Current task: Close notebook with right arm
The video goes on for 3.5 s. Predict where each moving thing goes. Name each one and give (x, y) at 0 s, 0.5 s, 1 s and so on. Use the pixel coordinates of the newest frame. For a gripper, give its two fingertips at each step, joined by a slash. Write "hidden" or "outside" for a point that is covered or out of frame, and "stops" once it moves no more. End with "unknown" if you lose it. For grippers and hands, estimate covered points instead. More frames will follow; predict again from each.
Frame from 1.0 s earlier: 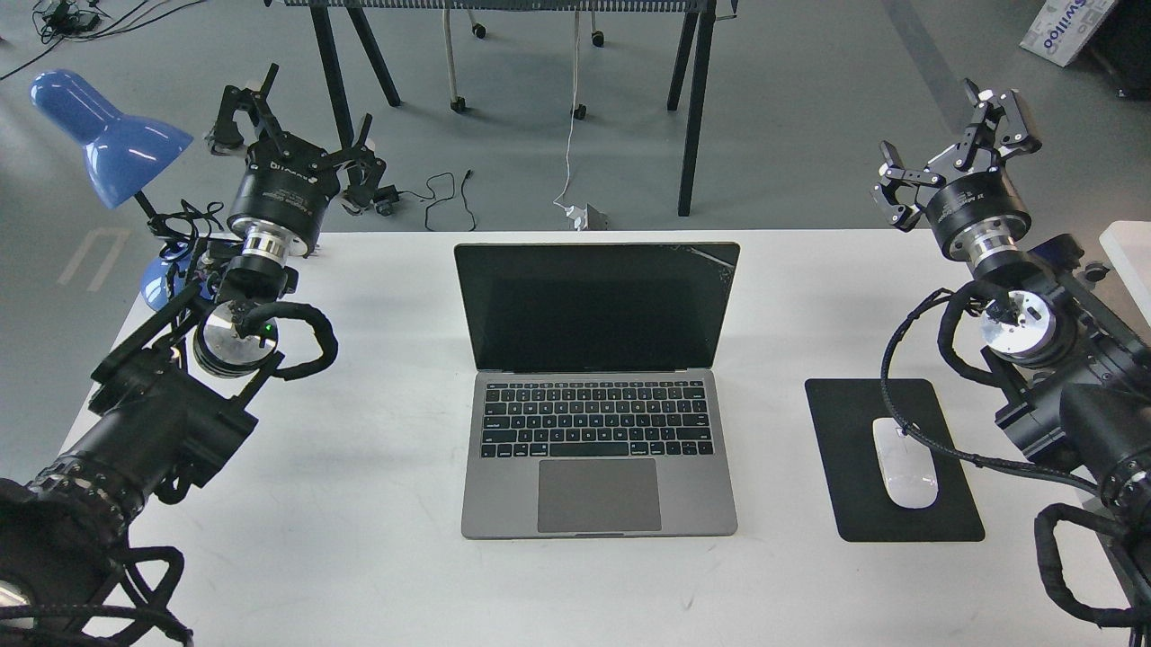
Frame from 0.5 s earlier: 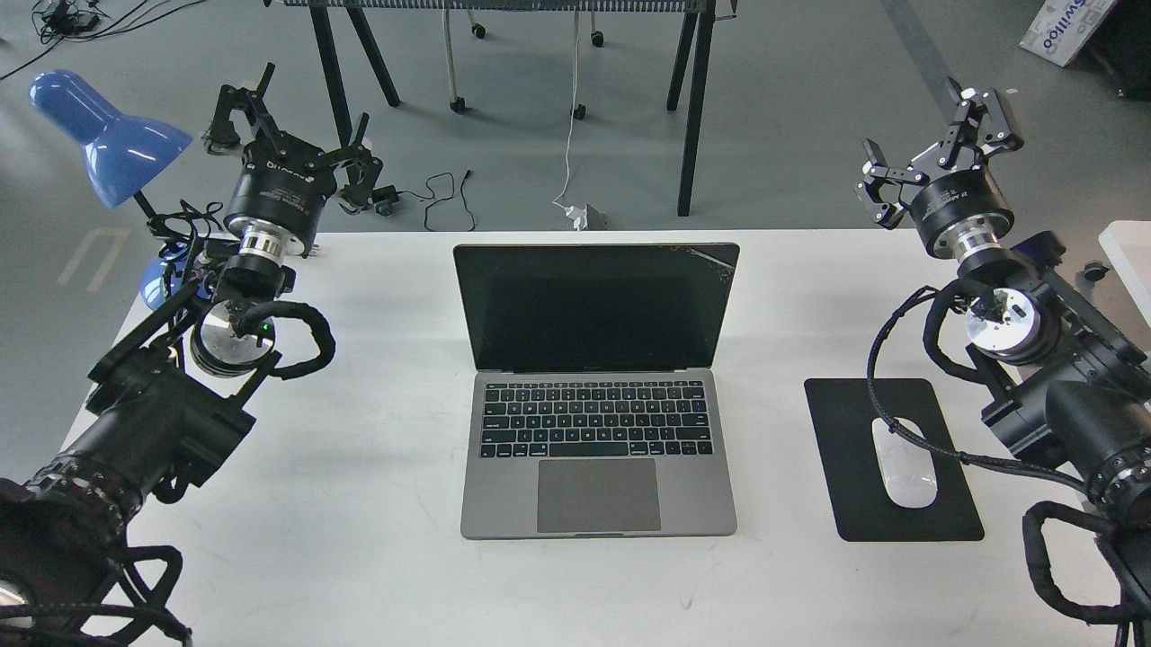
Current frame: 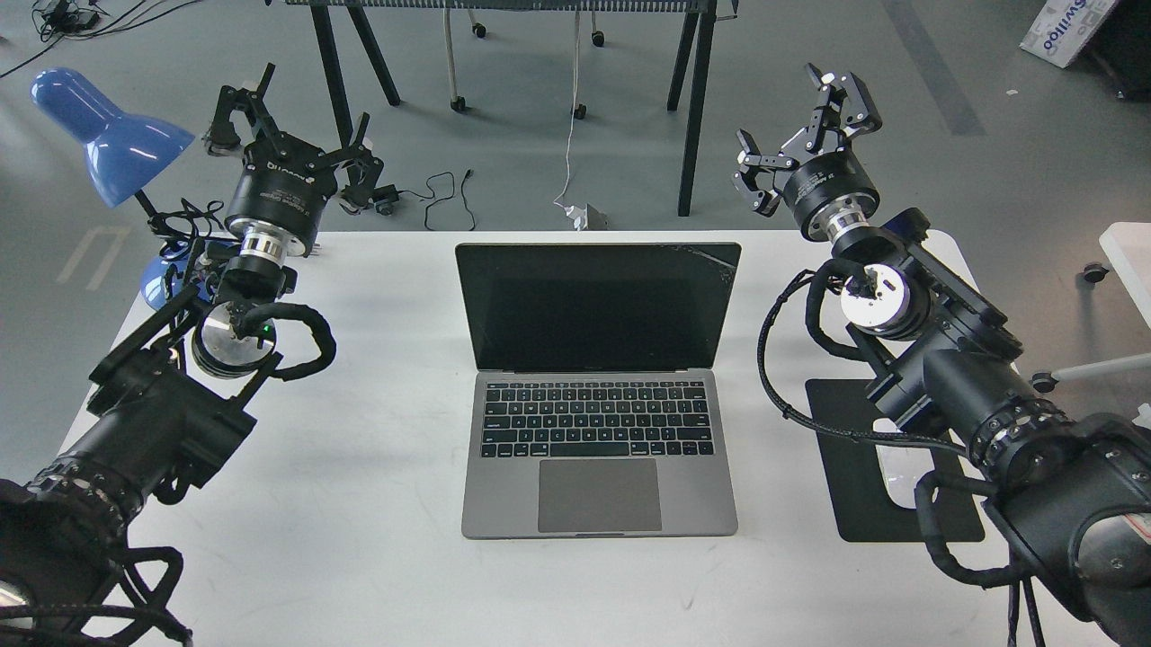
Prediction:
grey laptop: (597, 390) (597, 394) (598, 415) (599, 444) stops
robot's right gripper: (807, 68)/(743, 128) (755, 107)/(701, 171) (756, 147)/(703, 214) (737, 204)/(690, 273) (753, 251)/(711, 320) (704, 320)/(681, 390) (695, 365)/(682, 433) (698, 396)/(693, 463)

